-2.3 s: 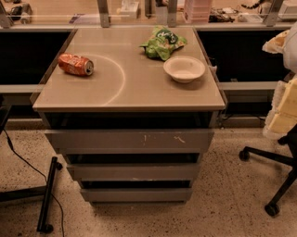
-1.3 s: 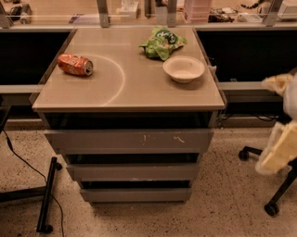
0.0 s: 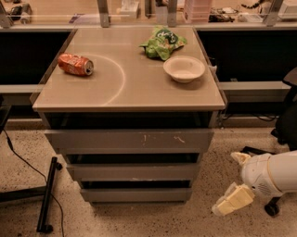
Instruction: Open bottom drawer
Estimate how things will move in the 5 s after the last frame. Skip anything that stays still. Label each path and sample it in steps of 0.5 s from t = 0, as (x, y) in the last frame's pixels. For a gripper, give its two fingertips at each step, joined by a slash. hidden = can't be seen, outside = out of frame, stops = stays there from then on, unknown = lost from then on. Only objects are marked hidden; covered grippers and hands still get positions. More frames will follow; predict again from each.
white robot gripper: (232, 155)/(215, 212) (225, 174)/(207, 219) (218, 193)/(199, 226) (213, 195)/(195, 226) (212, 199)/(194, 231) (195, 198)/(180, 235) (186, 197)/(172, 235) (182, 197)/(168, 235) (178, 198)/(162, 235) (177, 198)/(159, 232) (178, 197)/(159, 229)

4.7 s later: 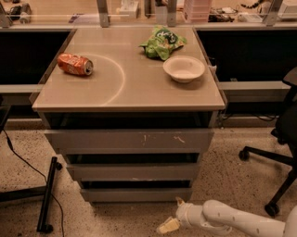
white robot gripper: (177, 198)/(158, 231) (178, 197)/(159, 228) (180, 196)/(160, 225) (182, 195)/(161, 223) (183, 193)/(162, 220) (185, 192)/(163, 218) (185, 191)/(164, 217) (186, 185)/(164, 213) (185, 183)/(163, 212) (181, 182)/(160, 209) (176, 179)/(155, 206)

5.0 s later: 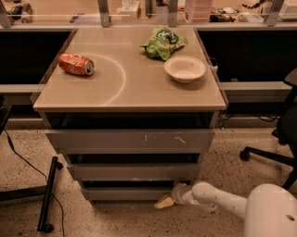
gray drawer: (136, 191) (136, 191) (136, 191) (136, 192) (135, 194) (135, 198) (135, 202) (135, 203) (135, 205) (135, 209) (135, 212)
white robot gripper: (176, 179)/(155, 206) (176, 179)/(155, 206) (174, 180)/(154, 208) (172, 181)/(154, 209) (170, 188)/(156, 220) (172, 197)/(159, 227) (173, 202)/(161, 232) (173, 205)/(161, 235) (174, 207)/(161, 235) (175, 209)/(163, 235) (175, 212)/(165, 235)

